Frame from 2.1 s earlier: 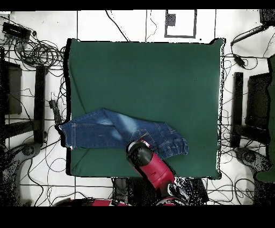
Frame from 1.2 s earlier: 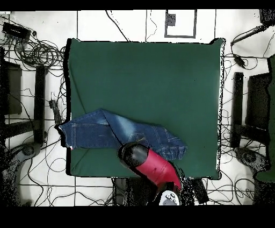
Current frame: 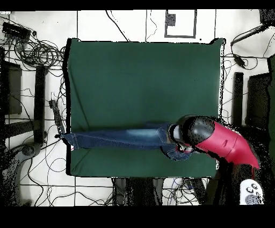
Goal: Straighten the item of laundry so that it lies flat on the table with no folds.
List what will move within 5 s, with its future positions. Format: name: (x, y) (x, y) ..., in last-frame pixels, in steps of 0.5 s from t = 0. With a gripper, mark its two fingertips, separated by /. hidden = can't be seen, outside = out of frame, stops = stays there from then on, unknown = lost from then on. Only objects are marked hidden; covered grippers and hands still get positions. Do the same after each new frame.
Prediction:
blue jeans: (136, 139) (136, 137) (137, 134) (142, 130) (146, 127) (153, 121) (159, 115) (163, 112) stops
gripper: (182, 144)/(182, 144) (187, 135)/(187, 135) (189, 125)/(189, 125) (192, 113)/(192, 113) (190, 102)/(190, 102) (192, 91)/(192, 91) (203, 87)/(203, 87) (212, 92)/(212, 92) (211, 92)/(211, 92) (208, 90)/(217, 90) (211, 87)/(220, 88)

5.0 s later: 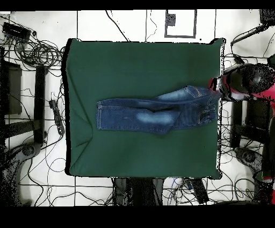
blue jeans: (164, 111) (164, 106) stops
gripper: (211, 88)/(220, 88) (212, 85)/(221, 86) (205, 85)/(215, 87) (198, 87)/(207, 90) (201, 93)/(204, 95) (202, 99)/(202, 99) (200, 98)/(200, 98) (198, 99)/(198, 99) (197, 106)/(197, 106) (194, 111)/(194, 111) (190, 114)/(190, 114)

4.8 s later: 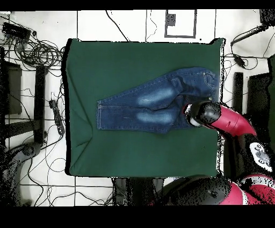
gripper: (190, 113)/(190, 113) (189, 121)/(189, 121) (186, 138)/(186, 138) (183, 138)/(183, 138) (186, 130)/(186, 130) (197, 118)/(197, 118) (204, 112)/(204, 112) (204, 118)/(204, 118) (200, 121)/(200, 121) stops

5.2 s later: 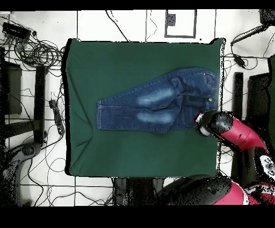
gripper: (201, 124)/(201, 124) (201, 127)/(201, 127) (206, 138)/(206, 138) (204, 143)/(204, 143) (196, 135)/(196, 135) (188, 126)/(188, 126) (170, 119)/(170, 119) (157, 116)/(157, 116) (154, 116)/(154, 116) (150, 116)/(150, 116) (140, 117)/(140, 117)

